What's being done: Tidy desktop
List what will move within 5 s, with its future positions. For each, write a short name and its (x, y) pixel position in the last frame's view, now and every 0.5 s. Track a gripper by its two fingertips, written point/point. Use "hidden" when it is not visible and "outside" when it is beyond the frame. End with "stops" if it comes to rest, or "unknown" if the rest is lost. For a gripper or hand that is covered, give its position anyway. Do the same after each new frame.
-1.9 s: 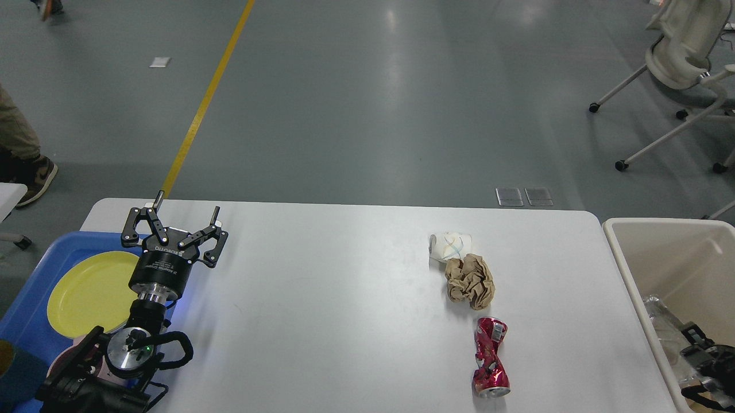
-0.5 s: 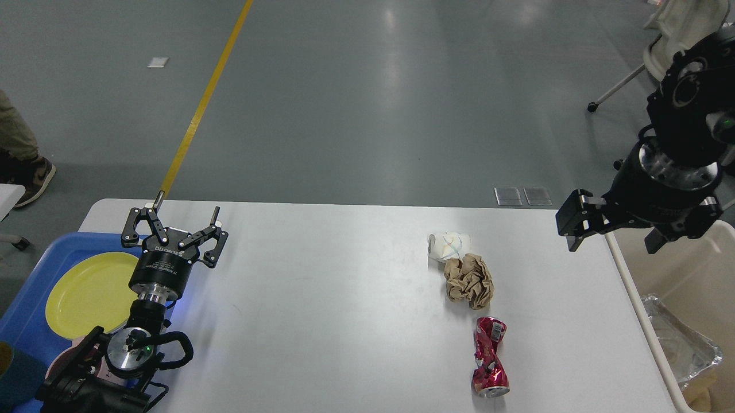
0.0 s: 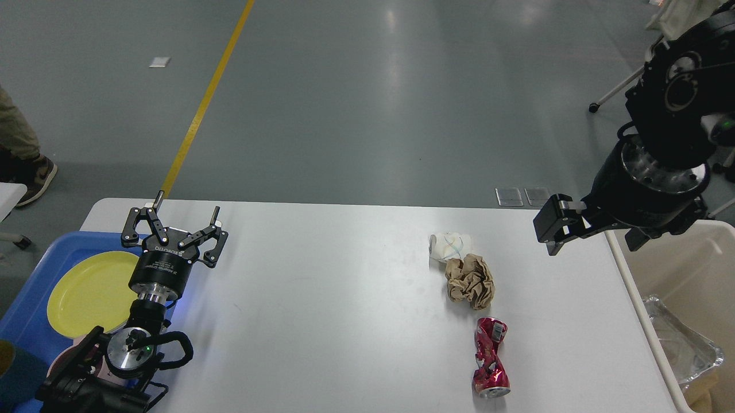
crumpled brown paper: (470, 281) (470, 281) (470, 283) (471, 283) (473, 283) (477, 282) (507, 277) (535, 260) (572, 258) (623, 266) (664, 301)
robot's right gripper: (551, 259)/(623, 253) (509, 232)/(568, 235) (461, 264)/(506, 272) (457, 280)/(499, 292) (477, 284)/(477, 284) (476, 290)/(476, 290) (505, 285)/(505, 285) (546, 259)/(546, 259) (562, 265)/(562, 265) (666, 264)/(666, 264) (728, 311)/(728, 311)

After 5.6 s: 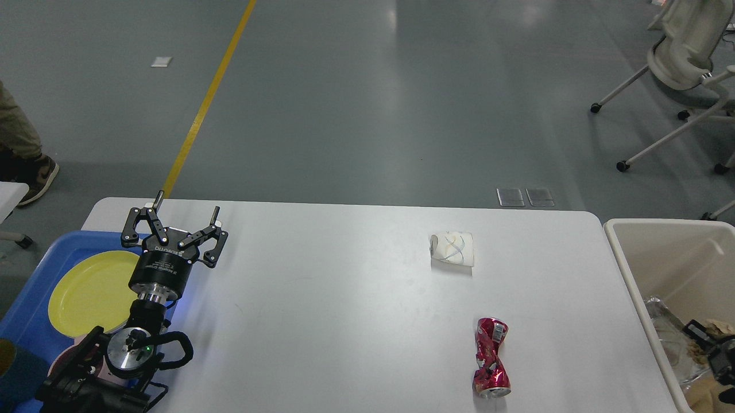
crumpled brown paper: (714, 343) (704, 353) (709, 344) (706, 345) (691, 360) (685, 366) stops
robot's right gripper: (712, 345)/(712, 345) (710, 361)/(710, 361) (702, 336)/outside (705, 333)/outside (709, 286)/outside (642, 209)/(700, 225) (552, 208)/(614, 209) (520, 222)/(586, 228) (529, 252)/(599, 258) (517, 256)/(580, 263) (483, 319)/(533, 326)

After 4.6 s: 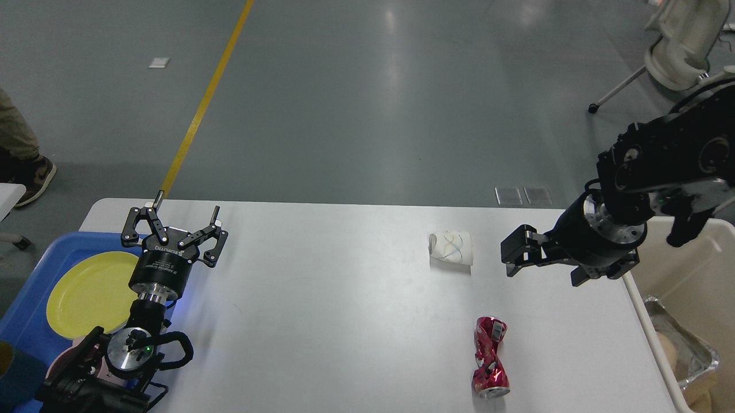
crushed red can: (490, 357) (490, 357) (490, 357) (491, 356) (492, 355) (498, 357) (518, 338) (560, 296) (610, 283) (703, 304) (733, 352)
robot's right gripper: (511, 270)/(571, 277) (480, 332)/(528, 337) (474, 345)/(518, 351) (466, 342)/(497, 349) (485, 353)/(485, 353) (488, 355)/(488, 355) (503, 336)/(503, 336) (542, 279)/(542, 279) (562, 257)/(562, 257) (701, 279)/(701, 279) outside

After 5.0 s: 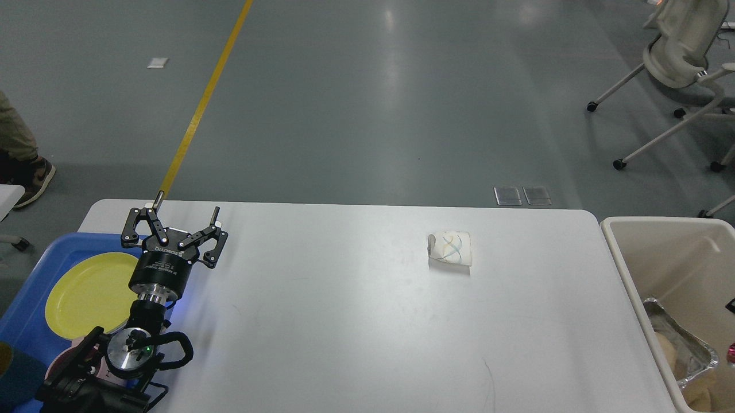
crushed red can: (734, 353) (715, 343) (705, 347) (697, 351) (684, 346) stops
robot's right gripper: outside (721, 332)/(721, 332) (712, 341)/(712, 341) (687, 329)/(730, 366) (688, 329)/(731, 366) (684, 308)/(727, 344) (665, 244)/(720, 269) (585, 190)/(657, 200) (517, 244)/(593, 243) (507, 229)/(580, 229) (461, 195)/(510, 212)

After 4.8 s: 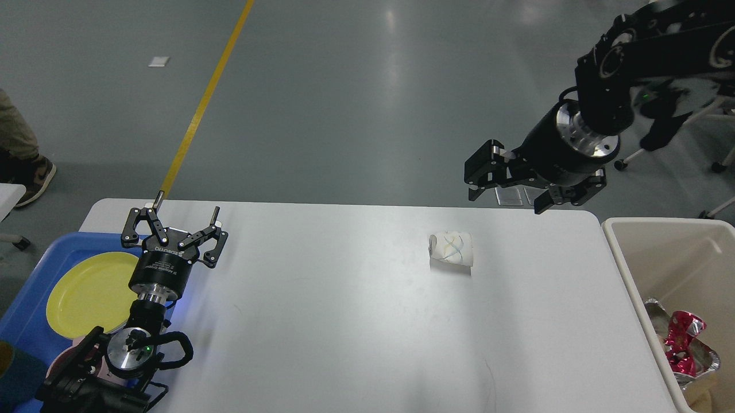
robot's right gripper: (463, 196)/(520, 210) (443, 217)/(481, 241) (452, 238)/(460, 280) (464, 244)/(465, 284) (465, 237)/(464, 271) (461, 239)/(460, 269) (462, 241)/(461, 270) (461, 245)/(460, 268) (461, 252)/(461, 267) (463, 262)/(463, 262) (468, 257)/(468, 257)

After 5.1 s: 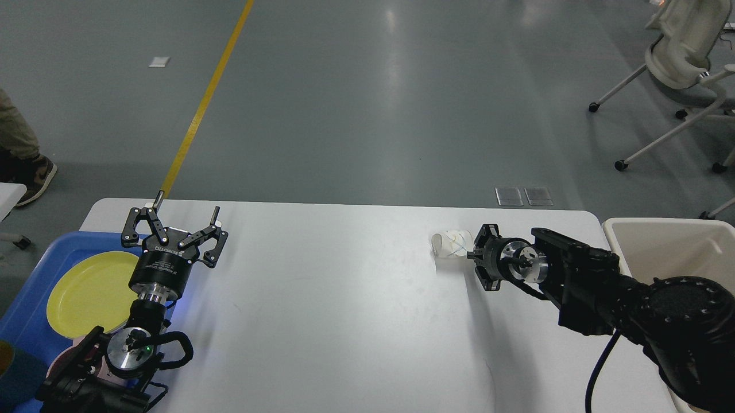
crushed red can: hidden (685, 345) (685, 345) (685, 345) (685, 345) (685, 345) (685, 345) (680, 351) (674, 355) stops
crushed white paper cup: (454, 244) (476, 263) (507, 273) (528, 274) hidden hidden (730, 344) (702, 354) (687, 360) (686, 352) (688, 351)
robot's right gripper: (468, 255)/(468, 255) (503, 266)/(503, 266) (566, 259)/(566, 259) (547, 241)/(547, 241) (578, 234)/(578, 234) outside outside (724, 353)/(724, 353) (701, 362)/(703, 364) (695, 341)/outside (706, 307)/outside

